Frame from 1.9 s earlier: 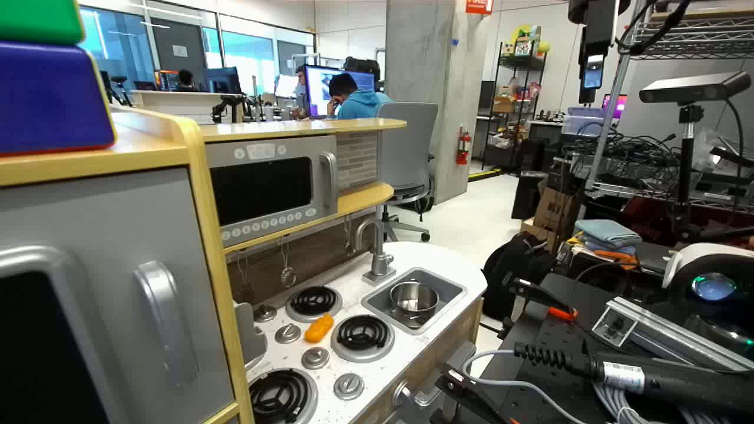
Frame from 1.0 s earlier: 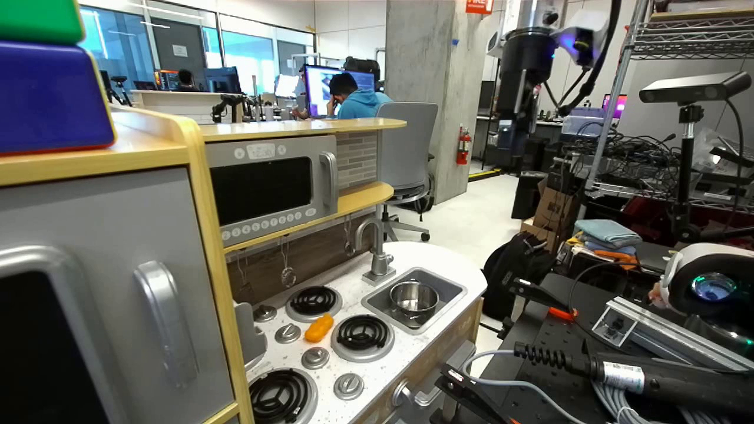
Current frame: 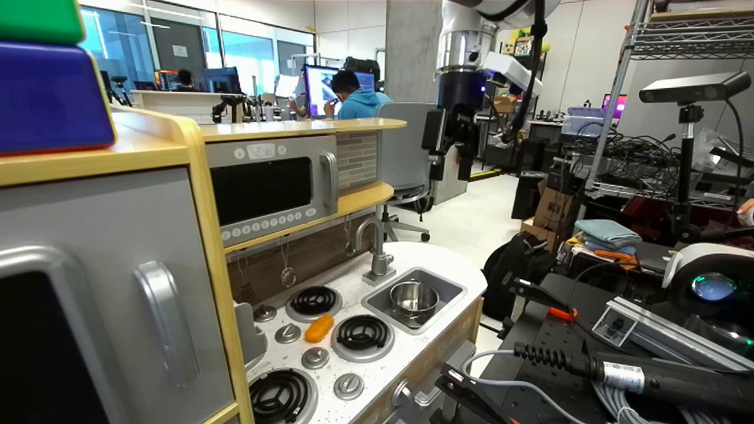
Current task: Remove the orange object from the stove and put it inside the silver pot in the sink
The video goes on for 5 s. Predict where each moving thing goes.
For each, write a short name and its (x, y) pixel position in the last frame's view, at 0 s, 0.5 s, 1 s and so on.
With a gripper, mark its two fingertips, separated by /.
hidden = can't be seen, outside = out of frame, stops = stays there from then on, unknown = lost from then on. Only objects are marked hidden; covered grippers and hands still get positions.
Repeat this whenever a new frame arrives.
gripper: (464, 180)/(439, 181) (439, 180)/(407, 178) (423, 236)/(382, 232) (380, 278)/(334, 268) (371, 281)/(326, 269) (375, 287)/(333, 278) (367, 316)/(325, 311) (347, 316)/(306, 309) (334, 321)/(294, 314) (332, 326)/(292, 317) (331, 325)/(310, 319)

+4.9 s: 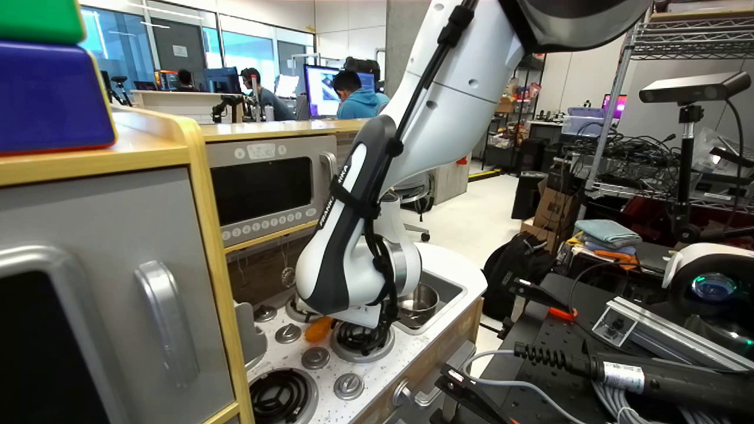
orange toy food piece: (319, 329) (309, 330) (306, 330) (306, 329) (306, 329) (306, 329) (306, 329) (306, 329) (308, 325) (314, 315) (319, 305)
gripper: (332, 325)/(308, 318) (315, 326)/(313, 326) (314, 329)/(314, 328) (312, 328)/(312, 328) (329, 321)/(317, 317) (347, 336)/(311, 325) (332, 336)/(291, 322) (328, 325)/(289, 310) (328, 332)/(290, 317) (315, 334)/(289, 323) (316, 325)/(299, 317)

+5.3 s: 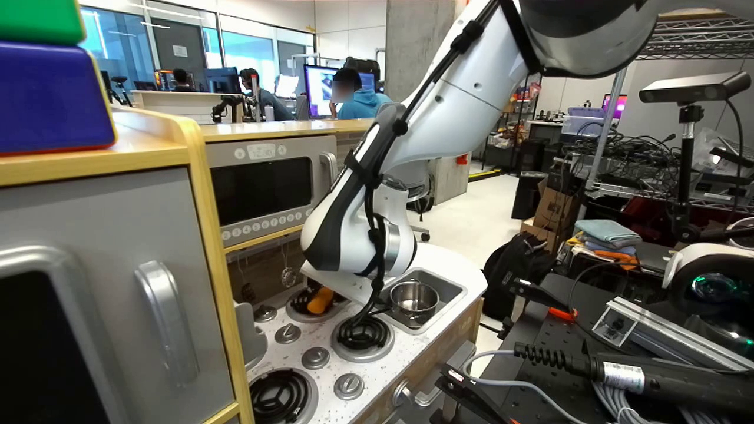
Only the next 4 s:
orange toy food piece: (322, 299) (366, 276) (394, 272) (403, 278) (408, 291) (410, 304) (410, 311) stops
gripper: (327, 308)/(312, 300) (369, 283)/(355, 274) (402, 277)/(390, 269) (409, 285)/(398, 277) (419, 298)/(408, 290) (414, 304)/(403, 297) (418, 304)/(394, 292) (432, 280)/(400, 276) (454, 252)/(417, 253)

